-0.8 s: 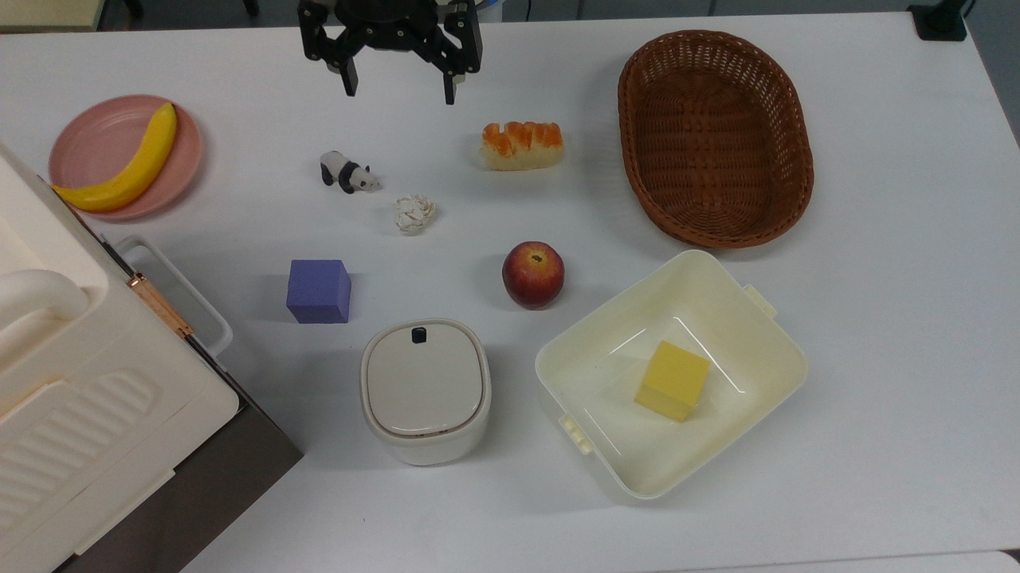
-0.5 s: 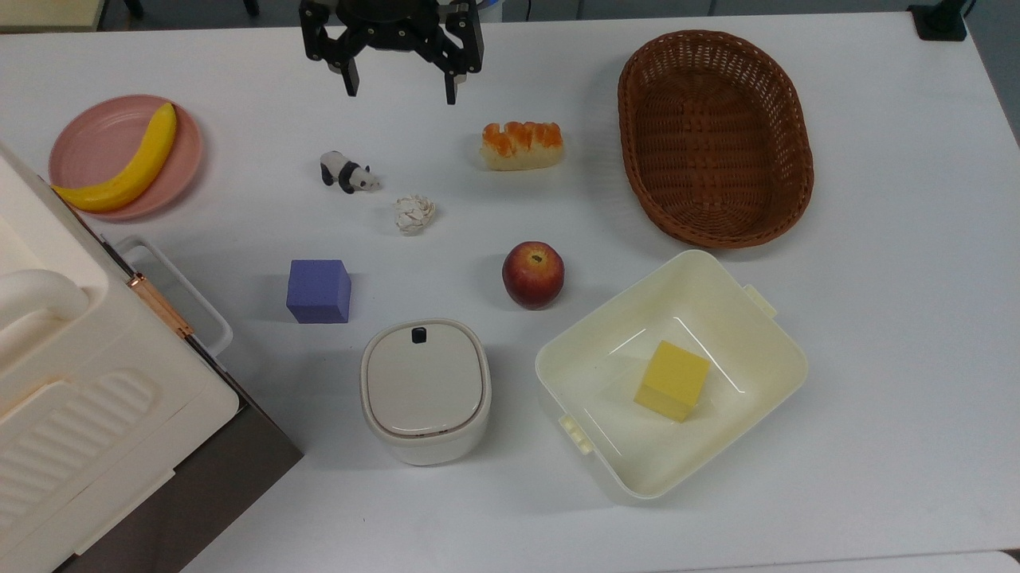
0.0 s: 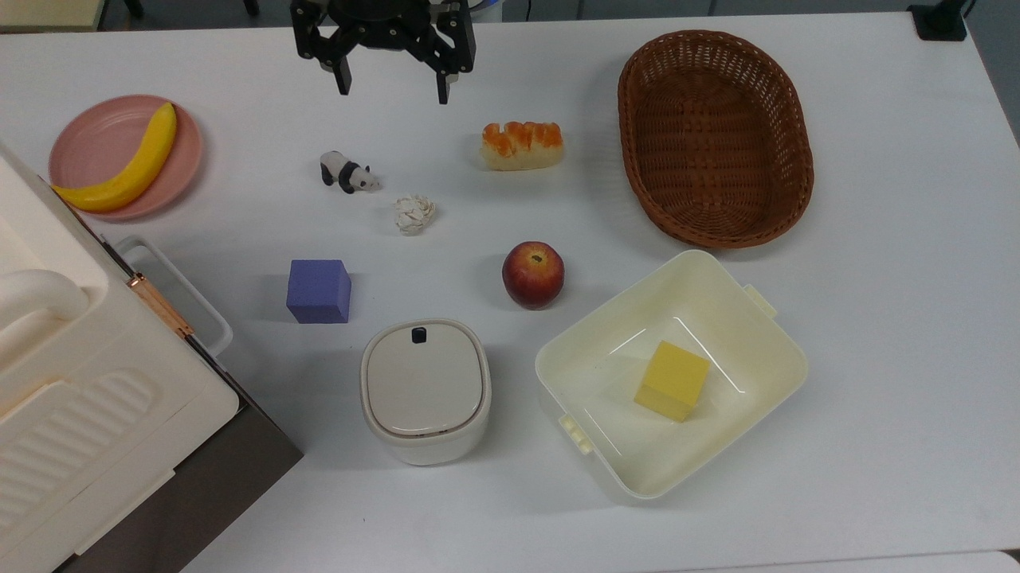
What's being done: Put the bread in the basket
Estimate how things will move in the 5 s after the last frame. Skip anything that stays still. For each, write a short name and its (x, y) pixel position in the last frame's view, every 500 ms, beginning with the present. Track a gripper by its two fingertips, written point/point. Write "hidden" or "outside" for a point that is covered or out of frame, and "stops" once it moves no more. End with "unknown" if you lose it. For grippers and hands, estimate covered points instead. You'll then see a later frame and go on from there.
bread roll: (523, 146) (523, 146) (523, 146) (523, 146) (523, 146) (523, 146) (521, 149) (529, 159) (570, 153) (670, 94) (697, 89)
gripper: (348, 90)/(439, 98) (397, 85)/(484, 81) (449, 107)/(498, 51) (534, 112)/(549, 54) (513, 145)/(525, 88) (518, 168)/(527, 112) (517, 166)/(521, 136) (519, 168)/(522, 156) (561, 166)/(570, 155) (667, 98)/(674, 86) (692, 98)/(704, 70)

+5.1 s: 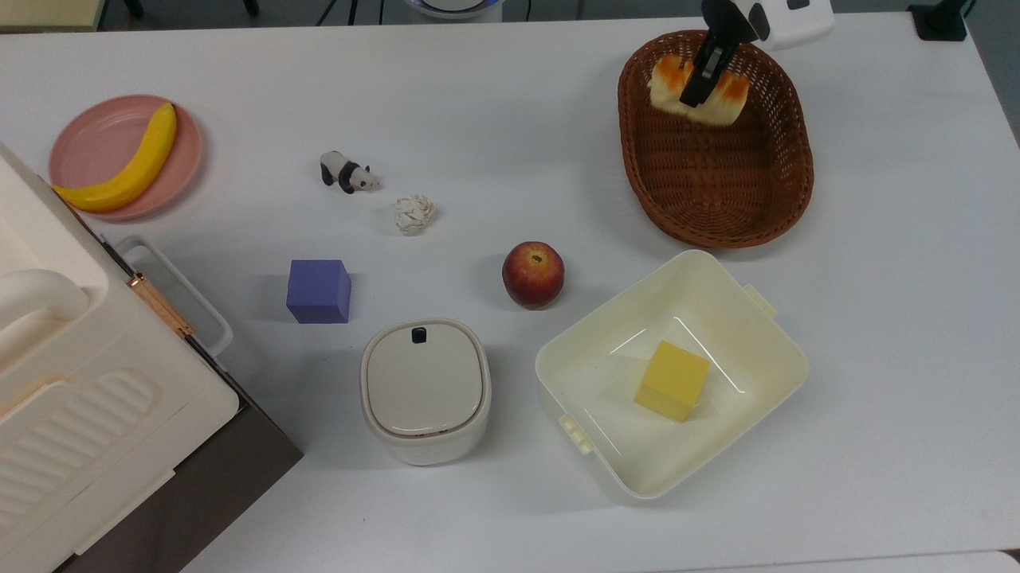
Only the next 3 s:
gripper: (691, 100)/(706, 67) (688, 106)/(714, 51) (686, 108)/(713, 53) (611, 124)/(657, 74) (458, 93)/(531, 54) (372, 78)/(463, 78) (337, 58)/(426, 78)

